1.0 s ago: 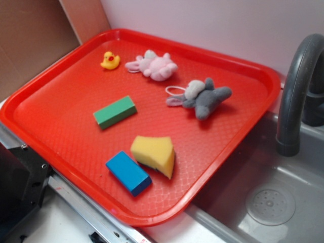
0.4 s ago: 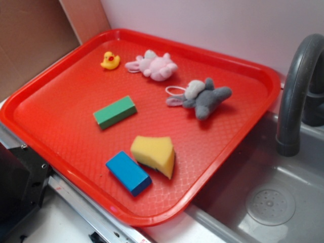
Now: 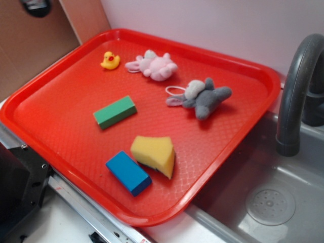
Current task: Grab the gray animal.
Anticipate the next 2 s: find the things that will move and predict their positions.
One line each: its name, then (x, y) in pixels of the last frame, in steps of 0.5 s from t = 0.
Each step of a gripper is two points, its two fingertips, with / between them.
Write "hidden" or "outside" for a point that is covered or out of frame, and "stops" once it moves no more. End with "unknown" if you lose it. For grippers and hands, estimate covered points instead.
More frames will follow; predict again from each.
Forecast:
gray plush bunny: (202, 98) (202, 98) (202, 98) (203, 99) (191, 96)
black robot gripper: (38, 14)/(66, 0) (114, 35)/(142, 8) (160, 81)/(187, 47) (177, 116)/(203, 85) (172, 119)/(193, 95)

